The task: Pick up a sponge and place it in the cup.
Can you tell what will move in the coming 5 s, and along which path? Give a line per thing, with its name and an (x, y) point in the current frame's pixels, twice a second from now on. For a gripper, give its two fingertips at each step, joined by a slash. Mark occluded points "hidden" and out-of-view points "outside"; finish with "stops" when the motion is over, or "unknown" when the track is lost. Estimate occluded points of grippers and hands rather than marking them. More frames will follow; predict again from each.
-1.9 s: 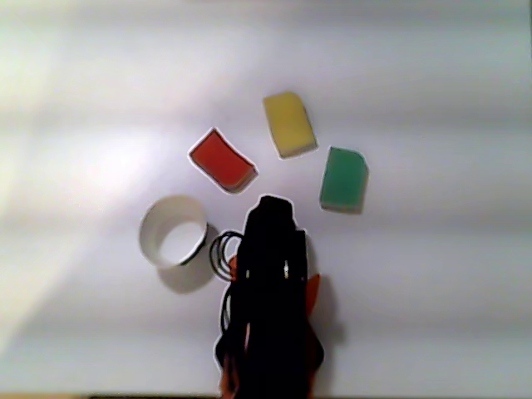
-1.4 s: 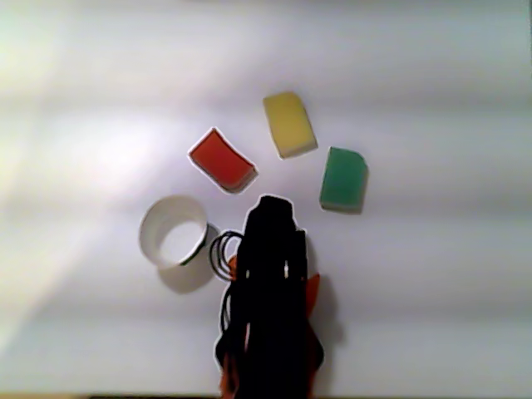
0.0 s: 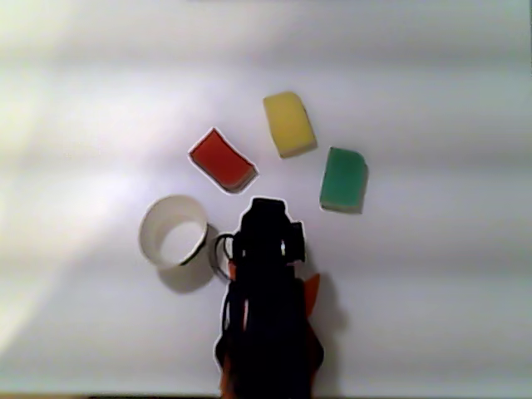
red sponge: (222, 160) (222, 160) (222, 160) (220, 159) (212, 155) (200, 147) (185, 141) (164, 135) (156, 174) (162, 197) (164, 201)
black robot gripper: (263, 220)/(269, 220) (238, 185)/(247, 183) (217, 164)/(237, 151) (209, 167)/(238, 140) (206, 168)/(232, 140) (200, 163)/(220, 140) (189, 157)/(206, 138) (169, 151)/(186, 132) (161, 192)/(178, 173) (168, 215)/(186, 196) (171, 220)/(190, 201)

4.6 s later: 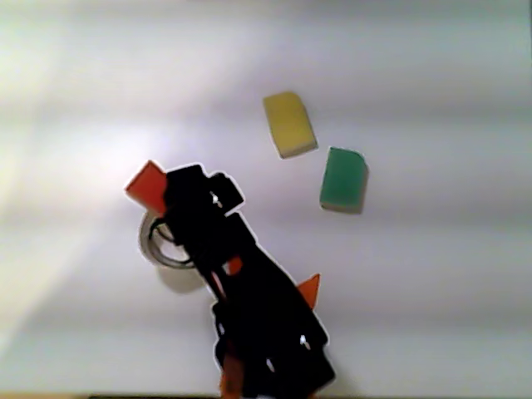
red sponge: (164, 199) (165, 202) (170, 222) (175, 238) stops
black robot gripper: (170, 218)/(188, 199) (171, 220)/(190, 201) (171, 213)/(199, 186) (191, 168)/(213, 152) (232, 124)/(244, 122) (254, 141)/(261, 141) (262, 161)/(268, 161) (265, 181)/(271, 181) (268, 201)/(274, 201) (265, 202)/(272, 202) (263, 204)/(270, 204)

